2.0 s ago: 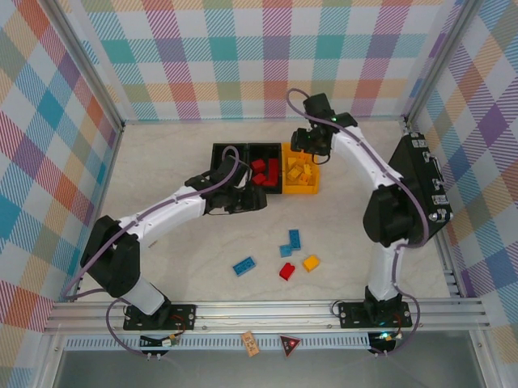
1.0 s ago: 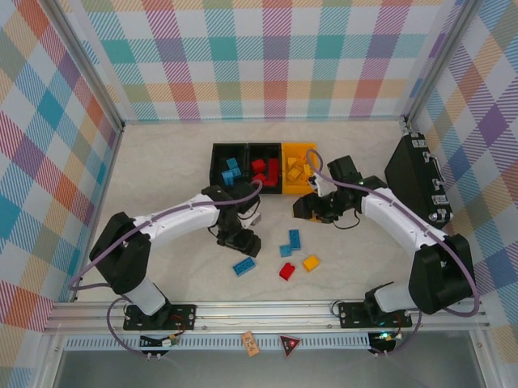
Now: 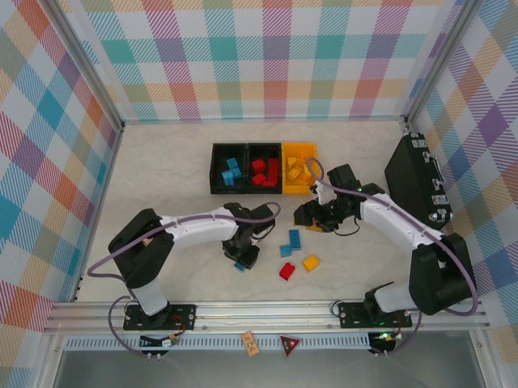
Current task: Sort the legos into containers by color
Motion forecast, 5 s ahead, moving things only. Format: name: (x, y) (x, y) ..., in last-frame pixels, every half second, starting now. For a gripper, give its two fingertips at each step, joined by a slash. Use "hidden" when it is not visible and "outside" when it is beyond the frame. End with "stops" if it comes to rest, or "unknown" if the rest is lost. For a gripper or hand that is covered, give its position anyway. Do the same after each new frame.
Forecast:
long blue lego brick: (243, 262) (235, 210) (234, 180) (234, 162) stops
long blue lego brick: (295, 239) (295, 239) (295, 239) (295, 239) (295, 239) (295, 239) (295, 239) (295, 239) (295, 239) (295, 236) (284, 215)
robot's left gripper: (239, 260)/(245, 264) (231, 212)/(239, 213) (226, 178)/(234, 177) (229, 160)/(236, 159) (226, 161)/(238, 158) (223, 161)/(236, 158) (225, 184)/(238, 180) (232, 209)/(245, 206) (228, 227)/(242, 224) (225, 233)/(239, 230) (224, 229)/(238, 225)
robot's right gripper: (294, 223)/(306, 227) (290, 204)/(302, 208) (289, 181)/(302, 186) (285, 180)/(298, 185) (285, 179)/(299, 184) (285, 182)/(299, 187) (291, 200)/(307, 203) (292, 218)/(308, 220) (290, 232)/(306, 233) (290, 238)/(300, 238) (281, 215)/(289, 216)

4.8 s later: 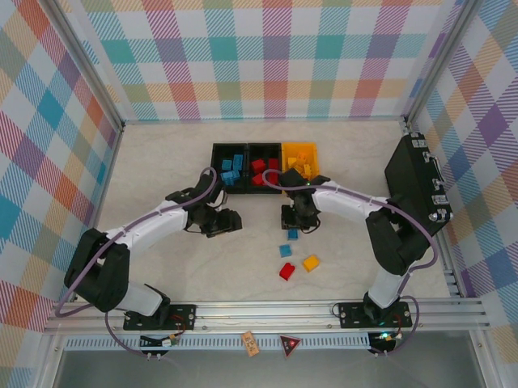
long blue lego brick: (293, 230) (270, 193) (246, 172) (237, 165) stops
small blue lego brick: (286, 251) (286, 251) (286, 251) (286, 251) (286, 251) (286, 251) (286, 251) (286, 251) (278, 238) (265, 216) (252, 194)
robot's left gripper: (225, 232)/(238, 228) (217, 224)/(230, 218) (205, 222)/(218, 215) (205, 222)/(218, 215) (205, 223)/(218, 216) (208, 224)/(221, 217) (218, 228)/(230, 222) (221, 246)/(234, 240) (219, 249)/(232, 243) (218, 246)/(231, 240) (213, 229)/(226, 222)
robot's right gripper: (287, 228)/(295, 228) (264, 191)/(272, 191) (238, 166)/(245, 166) (233, 163)/(240, 163) (232, 157)/(243, 158) (244, 160)/(257, 160) (270, 196)/(285, 195) (278, 237)/(294, 234) (278, 251)/(291, 249) (271, 236)/(279, 235) (247, 194)/(254, 192)

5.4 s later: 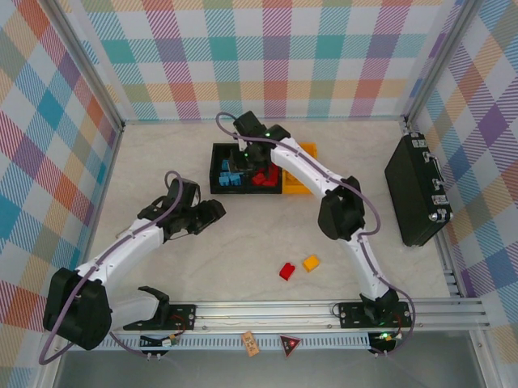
red lego brick: (287, 271) (287, 271) (287, 271) (287, 271) (287, 271) (287, 271) (287, 271) (287, 272) (276, 237) (267, 203) (264, 176)
robot's left gripper: (209, 221)/(221, 213) (210, 221)/(222, 212) (210, 221)/(222, 212) (214, 225)/(226, 216) (215, 239)/(227, 231) (215, 254)/(227, 245) (214, 256)/(227, 247) (215, 257)/(227, 248) (214, 253)/(226, 244) (220, 226)/(232, 217) (226, 214)/(238, 204)
robot's right gripper: (235, 169)/(242, 168) (231, 162)/(239, 162) (227, 160)/(240, 160) (249, 169)/(264, 167) (274, 219)/(290, 215) (274, 257)/(289, 248) (276, 275)/(290, 264) (279, 274)/(289, 266) (273, 259)/(283, 253) (259, 197)/(270, 194) (257, 166)/(267, 164)

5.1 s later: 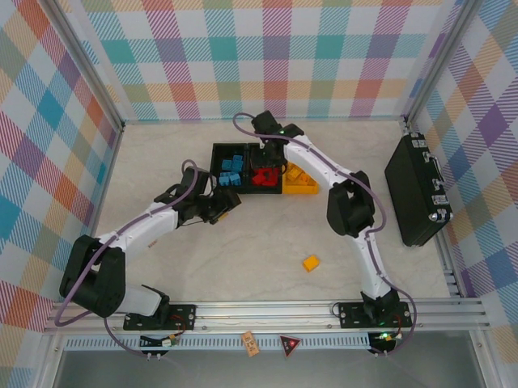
yellow lego brick: (311, 263) (311, 263) (311, 263) (311, 263) (311, 263) (311, 263) (308, 263) (301, 231) (296, 198) (297, 171) (298, 163)
robot's left gripper: (228, 213)/(239, 204) (231, 215)/(242, 206) (232, 212)/(244, 205) (241, 223)/(255, 219) (249, 236)/(262, 233) (245, 243)/(259, 240) (244, 245)/(258, 242) (244, 241)/(258, 238) (242, 216)/(256, 211) (238, 212)/(252, 206) (233, 211)/(247, 205)
robot's right gripper: (257, 165)/(268, 163) (257, 160)/(272, 157) (269, 165)/(287, 163) (292, 208)/(312, 207) (302, 244)/(322, 243) (301, 262)/(321, 261) (300, 265)/(315, 265) (291, 240)/(305, 239) (289, 198)/(302, 198) (288, 170)/(301, 171) (290, 161)/(306, 163)

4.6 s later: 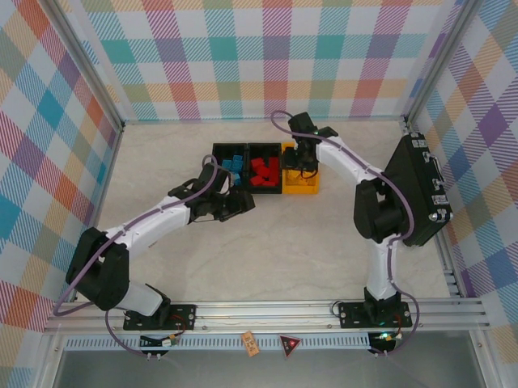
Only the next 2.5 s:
robot's left gripper: (238, 211)/(251, 205) (233, 211)/(246, 205) (213, 207)/(231, 199) (155, 196)/(182, 183) (147, 206)/(174, 197) (158, 197)/(185, 192)
robot's right gripper: (288, 166)/(301, 167) (290, 161)/(307, 163) (292, 163)/(318, 166) (313, 181)/(341, 182) (333, 180)/(362, 177) (343, 189)/(371, 189)

